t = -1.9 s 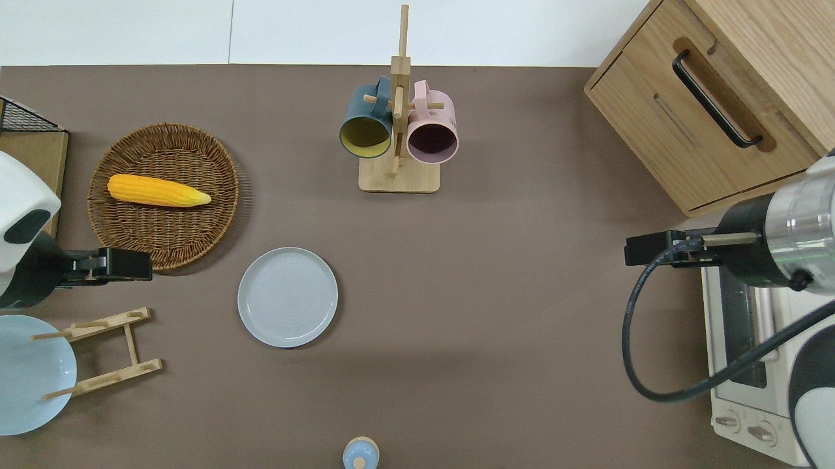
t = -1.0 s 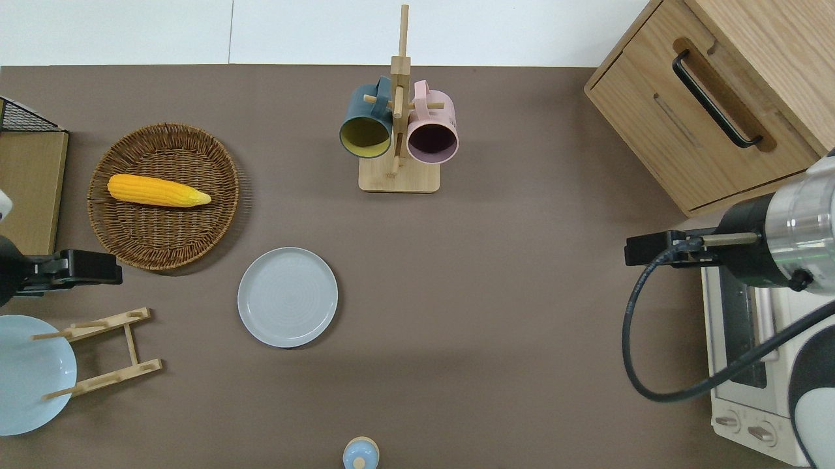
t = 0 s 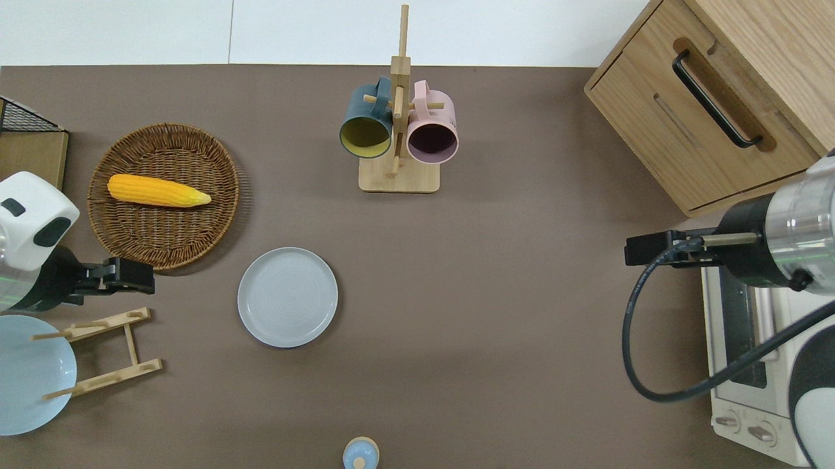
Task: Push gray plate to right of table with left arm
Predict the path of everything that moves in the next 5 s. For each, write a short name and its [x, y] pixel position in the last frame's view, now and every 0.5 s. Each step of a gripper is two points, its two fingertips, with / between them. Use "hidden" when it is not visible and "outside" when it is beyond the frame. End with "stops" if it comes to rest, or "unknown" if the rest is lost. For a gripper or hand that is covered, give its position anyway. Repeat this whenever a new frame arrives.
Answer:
robot's left gripper: [141, 288]/[72, 299] [172, 283]/[111, 294] [193, 286]/[137, 296] [213, 296]/[160, 305] [246, 297]/[198, 304] [258, 297]/[213, 303] [257, 304]/[219, 309] [255, 307]/[228, 311] [244, 308]/[242, 308] stops

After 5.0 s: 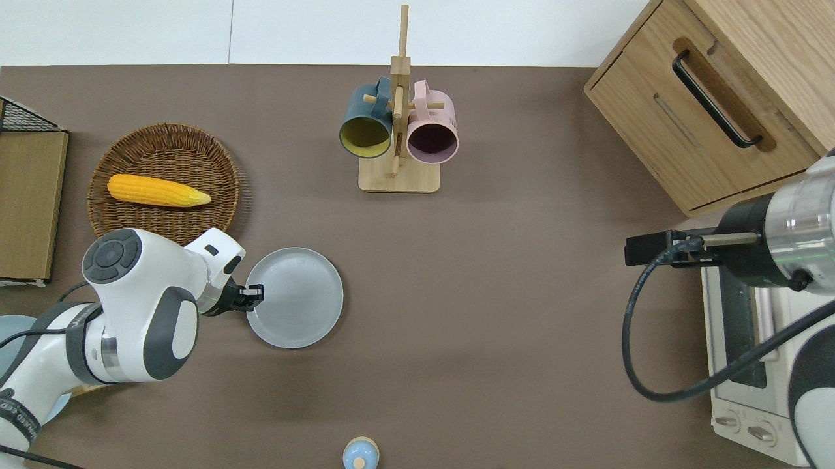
gray plate: [294, 297] [312, 299] [342, 301] [373, 302] [397, 304] [416, 307] [434, 310] [453, 313] [471, 316] [481, 316] [483, 315]
robot's left gripper: [249, 308]/[248, 308] [267, 310]/[266, 310] [295, 313]/[293, 314] [324, 316]/[322, 317] [349, 318]/[347, 319] [374, 324]/[373, 324] [391, 327]/[390, 327] [407, 331]/[406, 331] [426, 331]/[424, 331] [436, 331]/[435, 331] [452, 329]/[432, 334]

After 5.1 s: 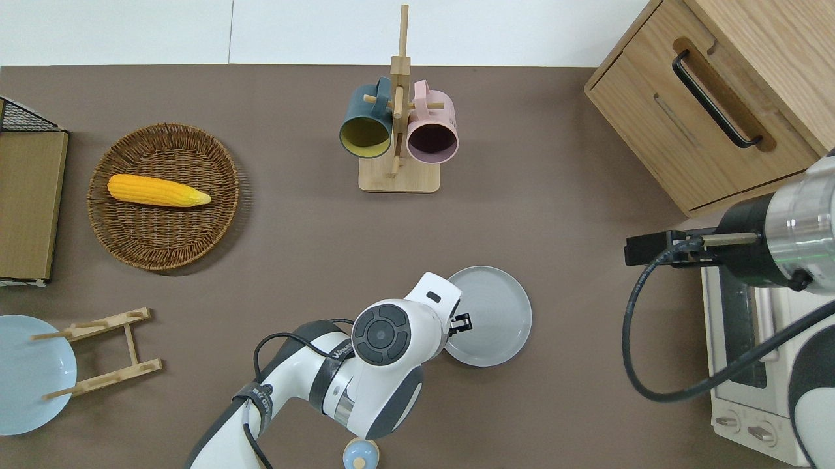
robot's left gripper: [459, 329]/[430, 336] [465, 329]/[422, 339] [460, 332]/[416, 342] [445, 327]/[399, 335] [409, 314]/[360, 322] [363, 311]/[312, 317] [317, 310]/[262, 315] [256, 299]/[199, 305] [214, 289]/[151, 297] [185, 288]/[114, 297] [140, 293]/[63, 300]

